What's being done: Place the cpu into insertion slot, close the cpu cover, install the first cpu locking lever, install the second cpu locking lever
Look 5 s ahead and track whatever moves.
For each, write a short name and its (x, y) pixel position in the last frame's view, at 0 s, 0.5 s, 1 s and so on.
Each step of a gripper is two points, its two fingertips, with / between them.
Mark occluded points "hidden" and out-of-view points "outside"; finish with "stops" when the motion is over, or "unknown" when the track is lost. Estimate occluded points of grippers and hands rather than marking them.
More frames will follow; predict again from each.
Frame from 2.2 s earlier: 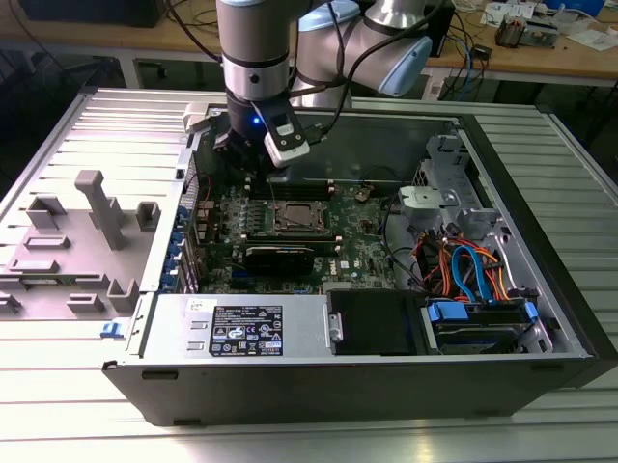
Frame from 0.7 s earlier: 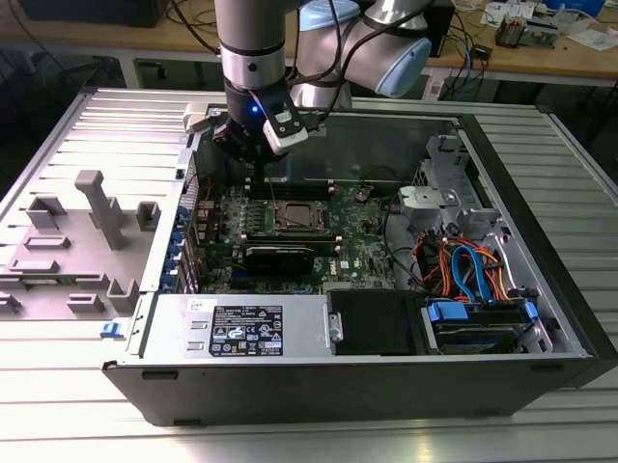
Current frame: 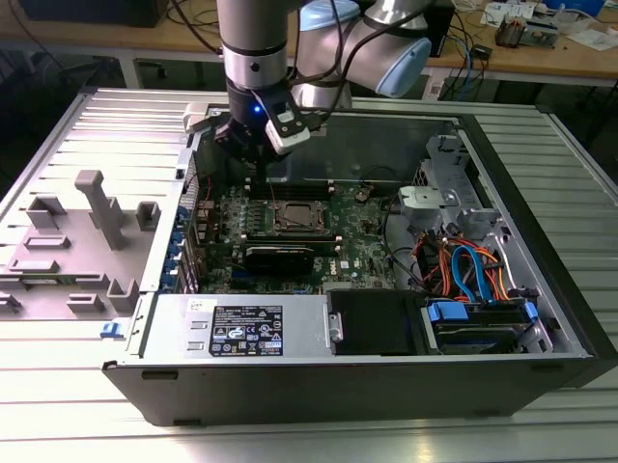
metal cpu locking lever: (273, 193) (273, 193) (274, 193) (275, 192) (279, 192) (292, 192) stops
gripper: (262, 178)/(262, 178) (264, 178)/(264, 178) (267, 177)/(266, 177) (269, 177)/(269, 177) (273, 177)/(272, 177) (276, 179)/(276, 179) (277, 182)/(276, 182) stops

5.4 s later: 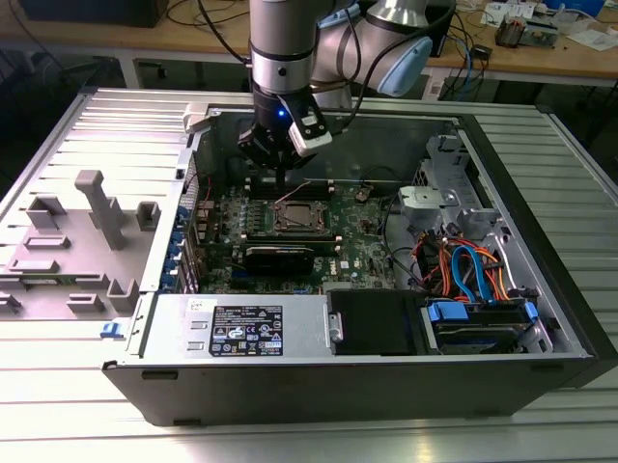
gripper: (280, 185)/(280, 185) (283, 185)/(282, 185) (285, 185)/(284, 185) (286, 185)/(286, 185) (286, 185)/(286, 185) (286, 186)/(286, 186) (286, 186)/(286, 186) (288, 186)/(288, 186) (290, 186)/(289, 186) stops

